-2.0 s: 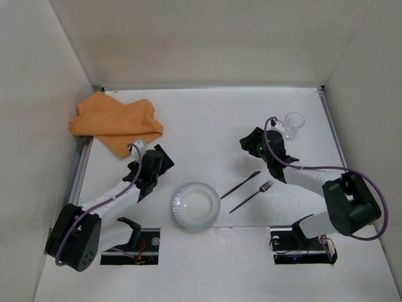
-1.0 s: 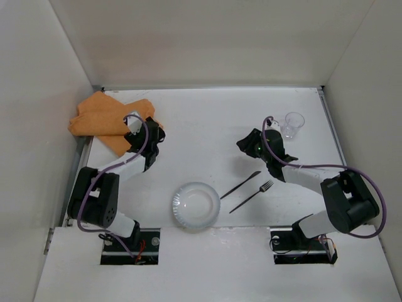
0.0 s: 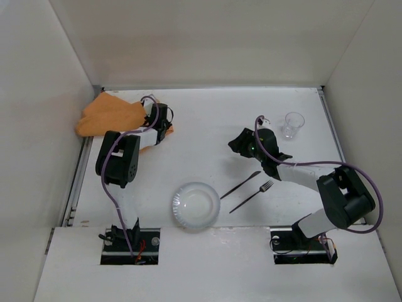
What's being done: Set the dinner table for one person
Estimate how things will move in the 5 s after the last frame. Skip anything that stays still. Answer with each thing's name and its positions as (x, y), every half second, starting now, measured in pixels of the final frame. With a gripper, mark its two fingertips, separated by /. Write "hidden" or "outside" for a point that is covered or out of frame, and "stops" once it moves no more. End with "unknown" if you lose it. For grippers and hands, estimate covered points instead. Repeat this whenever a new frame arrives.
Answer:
orange cloth placemat: (124, 120) (174, 125) (174, 125) (174, 125) (175, 125) (207, 134) (208, 134) (207, 134) (198, 129) (194, 131) (193, 134)
robot's left gripper: (163, 124)/(166, 123) (202, 141)/(214, 142) (166, 152)/(182, 146) (157, 163)/(169, 155) (165, 157)/(166, 156) (168, 157)/(169, 156) (154, 156)/(164, 149) (166, 140)/(175, 135) (166, 133)/(167, 133) (164, 137)/(165, 136) (153, 136)/(154, 135)
robot's right gripper: (229, 143)/(236, 145) (228, 141)/(240, 145) (221, 132)/(233, 138) (209, 123)/(216, 128) (213, 124)/(213, 124) (251, 155)/(251, 155) (251, 152)/(252, 153) (248, 148)/(249, 149) (243, 136)/(243, 136) (253, 147)/(253, 147) (245, 145)/(257, 149)

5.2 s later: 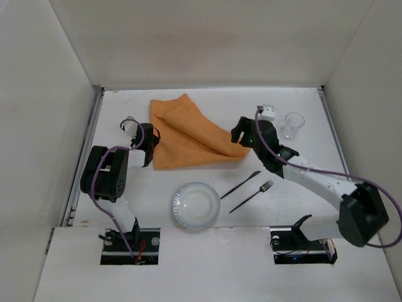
orange cloth placemat: (193, 135) (193, 135) (193, 135) (194, 135) (202, 133) (205, 131) stops
robot's left gripper: (153, 137)/(154, 136) (154, 137)/(155, 136) (154, 138)/(155, 137) (154, 138)/(154, 137) (153, 137)/(154, 136) (143, 141)/(149, 134) (154, 153)/(161, 148) (155, 164)/(162, 159) (152, 166)/(159, 161) (151, 158)/(156, 154) (158, 157)/(163, 154)
robot's right gripper: (232, 131)/(246, 133) (193, 120)/(207, 116) (195, 121)/(201, 120) (205, 121)/(205, 121) (259, 105)/(262, 106) (253, 127)/(260, 130) (255, 154)/(266, 159) (254, 158)/(256, 159) (257, 161)/(261, 163) (246, 156)/(246, 156) (213, 187)/(221, 185)

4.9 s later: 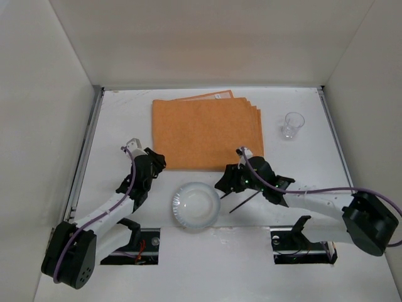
white plate: (196, 205) (196, 205) (195, 183) (192, 146) (193, 131) stops
clear drinking glass: (293, 125) (293, 125) (293, 125) (293, 125) (293, 125) (293, 125) (293, 125) (293, 125) (293, 125) (292, 125) (271, 114)
robot's left gripper: (157, 159)/(162, 156) (159, 154)/(165, 150) (156, 153)/(163, 148) (144, 160)/(150, 153) (147, 159)/(153, 152) (148, 159)/(154, 152) (149, 159)/(155, 153) (162, 156)/(168, 153) stops
robot's right gripper: (215, 186)/(223, 184) (207, 195)/(212, 194) (203, 194)/(204, 194) (202, 145)/(202, 145) (207, 127)/(207, 128) (205, 127)/(207, 128) (215, 117)/(227, 125) (257, 102)/(257, 102) (305, 120)/(311, 125) (302, 128)/(303, 129) (292, 115)/(292, 116)

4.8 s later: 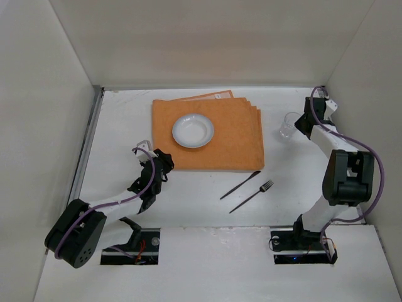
clear drinking glass: (290, 125) (246, 100) (234, 104) stops
black knife: (241, 184) (241, 184) (241, 184) (241, 184) (241, 184) (241, 184) (241, 184) (241, 184) (242, 186) (243, 187) (239, 163)
robot's left gripper: (163, 157)/(169, 154) (162, 157)/(169, 154) (162, 157)/(169, 154) (162, 158)/(169, 155) (163, 158)/(170, 155) (184, 155)/(187, 155) (224, 170)/(231, 174) (232, 183)/(240, 191) (236, 187)/(240, 192) (237, 191)/(239, 193) (232, 167)/(235, 169)
robot's right gripper: (302, 126)/(302, 126) (258, 98)/(258, 98) (244, 101)/(245, 101) (240, 102)/(244, 103) (242, 100)/(253, 102) (263, 126)/(263, 126) (268, 144)/(268, 144) (264, 146)/(265, 146) (264, 144)/(268, 146) (265, 143)/(271, 146) (276, 141)/(281, 145)

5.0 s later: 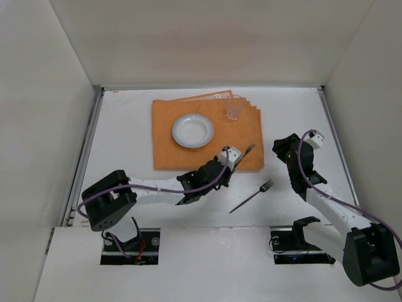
black knife: (239, 162) (219, 139) (224, 133) (223, 136) stops
black fork: (252, 196) (252, 196) (252, 196) (252, 196) (252, 196) (252, 196) (252, 196) (252, 196) (252, 196) (235, 184) (202, 162)
robot's left gripper: (232, 167)/(235, 169) (218, 144)/(220, 144) (223, 138)/(226, 137) (222, 141)/(225, 140) (222, 141)/(227, 140) (236, 168)/(243, 172) (234, 199)/(242, 208) (242, 199)/(248, 207) (247, 199)/(250, 203) (237, 199)/(238, 201) (194, 161)/(197, 162)

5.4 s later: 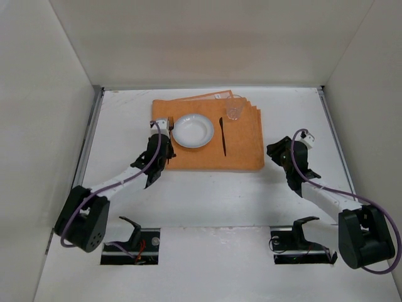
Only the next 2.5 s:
robot's left gripper: (168, 144)/(171, 144) (166, 138)/(169, 138) (165, 143)/(167, 143) (157, 143)/(169, 141) (136, 152)/(156, 142) (122, 179)/(136, 161)

